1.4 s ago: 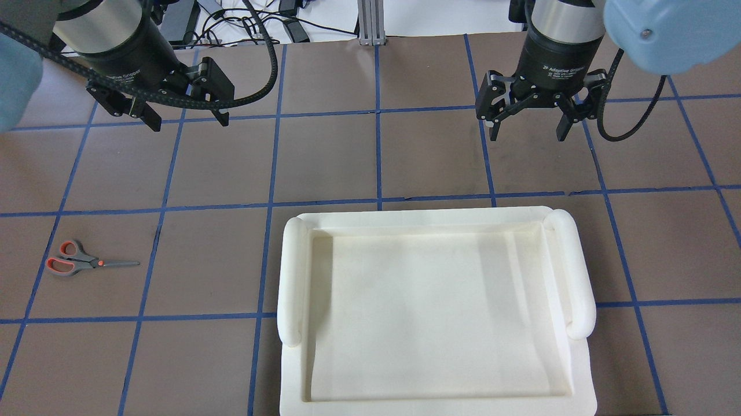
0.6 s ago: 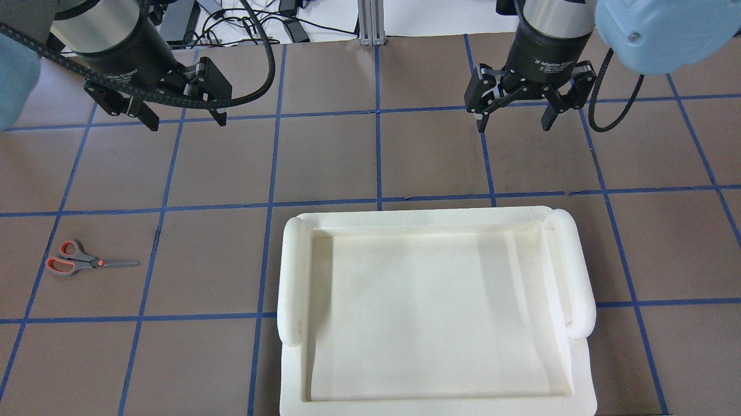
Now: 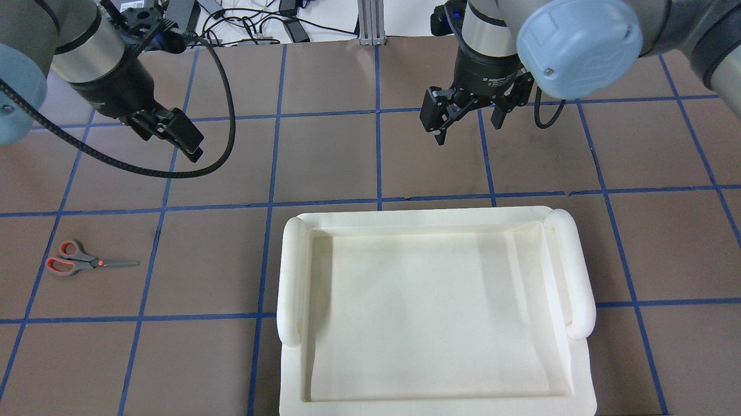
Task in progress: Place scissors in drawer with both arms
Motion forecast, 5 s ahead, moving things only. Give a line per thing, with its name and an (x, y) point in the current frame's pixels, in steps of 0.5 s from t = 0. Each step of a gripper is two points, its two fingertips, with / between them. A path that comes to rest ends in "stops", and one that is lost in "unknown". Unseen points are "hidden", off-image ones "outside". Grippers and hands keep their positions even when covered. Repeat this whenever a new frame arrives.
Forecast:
robot's left gripper: (154, 139)/(199, 158) (124, 164)/(141, 195) (103, 189)/(109, 221) (99, 196)/(93, 231) (87, 218)/(71, 255) (97, 237)/(80, 274) (92, 242)/(75, 279) (94, 244)/(78, 280) (98, 243)/(82, 280) (101, 246)/(86, 281) (102, 248)/(88, 280)
robot's right gripper: (442, 140)/(495, 126) (431, 162)/(474, 140) (419, 182)/(459, 157) (404, 194)/(430, 162) (420, 215)/(426, 179) (429, 216)/(421, 181) (413, 215)/(405, 182) (413, 230)/(409, 198) (415, 234)/(411, 203) (416, 238)/(411, 208) (417, 233)/(412, 202)

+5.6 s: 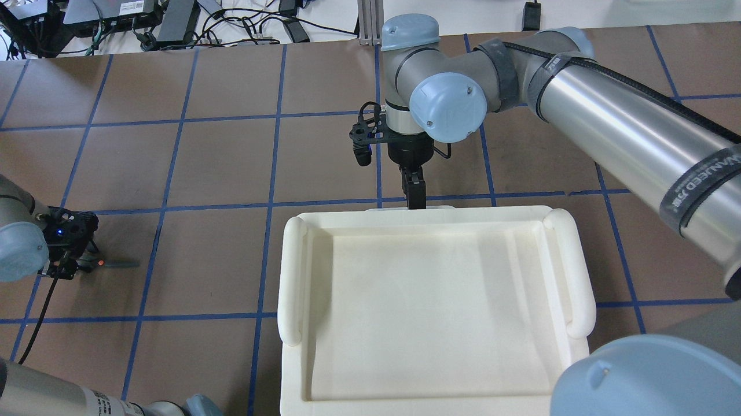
orange and grey scissors: (88, 260) (84, 256) (61, 232) (59, 203) (83, 170) (128, 135) (176, 125) (200, 128) (224, 130) (249, 133) (277, 142)
wooden drawer with white handle: (413, 275) (412, 258) (412, 242) (412, 229) (412, 219) (412, 210) (412, 203) (413, 200) stops
white foam tray: (435, 313) (431, 290) (432, 302) (433, 309) stops
robot's left gripper: (99, 253)/(90, 274) (94, 252)/(88, 266) (68, 228)/(61, 243) (61, 193)/(54, 209) (92, 166)/(87, 182) (135, 127)/(132, 144) (189, 120)/(189, 137) (224, 120)/(224, 137) (238, 124)/(239, 140) (254, 129)/(255, 145) (278, 136)/(279, 152)
robot's right gripper: (415, 222)/(410, 191) (413, 202)/(407, 172) (415, 187)/(409, 156) (418, 173)/(411, 142) (418, 163)/(412, 133) (418, 155)/(412, 125) (417, 146)/(410, 116) (419, 139)/(411, 108) (419, 134)/(411, 102) (419, 125)/(411, 92) (459, 103)/(456, 66)

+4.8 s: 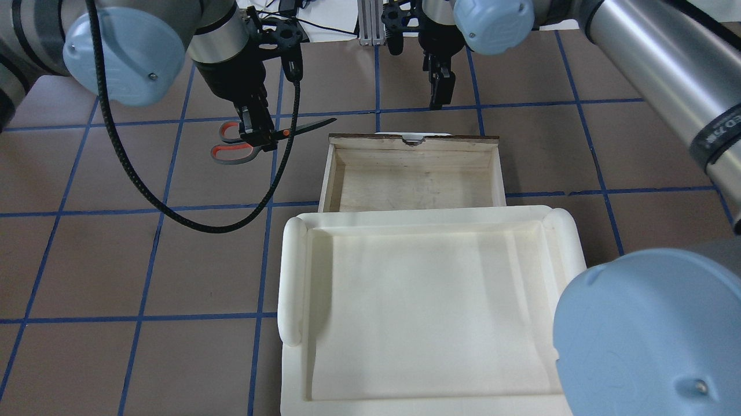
orange and grey scissors: (266, 139) (297, 150) (347, 169) (386, 185) (397, 195) (408, 208) (409, 218) (410, 213) stops
robot's left gripper: (271, 134)/(272, 150) (301, 145)/(303, 161) (356, 169)/(357, 184) (387, 179)/(389, 194) (395, 191)/(396, 205) (409, 207)/(411, 222) (411, 216)/(412, 230) (413, 212)/(416, 236) (414, 204)/(417, 229) (390, 166)/(399, 192) (320, 128)/(337, 157)
robot's right gripper: (436, 109)/(430, 73) (504, 101)/(507, 63) (546, 106)/(569, 71) (530, 102)/(572, 79) (524, 100)/(569, 80) (521, 97)/(569, 81) (520, 97)/(568, 80) (520, 99)/(568, 82) (521, 95)/(571, 79) (507, 98)/(562, 81) (509, 90)/(566, 73)

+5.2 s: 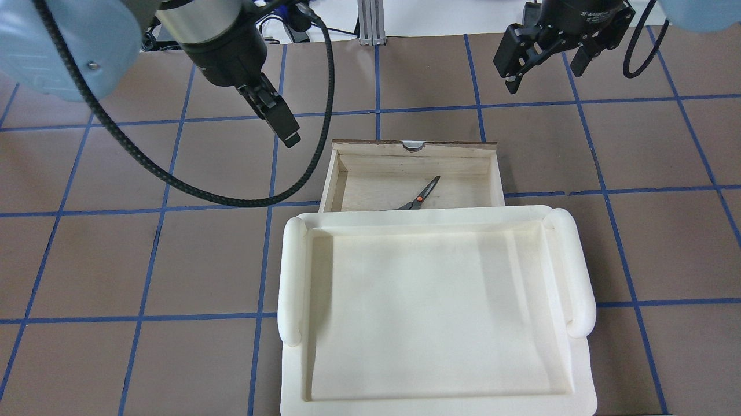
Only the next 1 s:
robot's left gripper: (272, 117)/(296, 144) (170, 114)/(213, 124) (154, 127)/(204, 118)
robot's right gripper: (512, 88)/(572, 72) (507, 84)/(569, 73) (502, 72)/(564, 63)

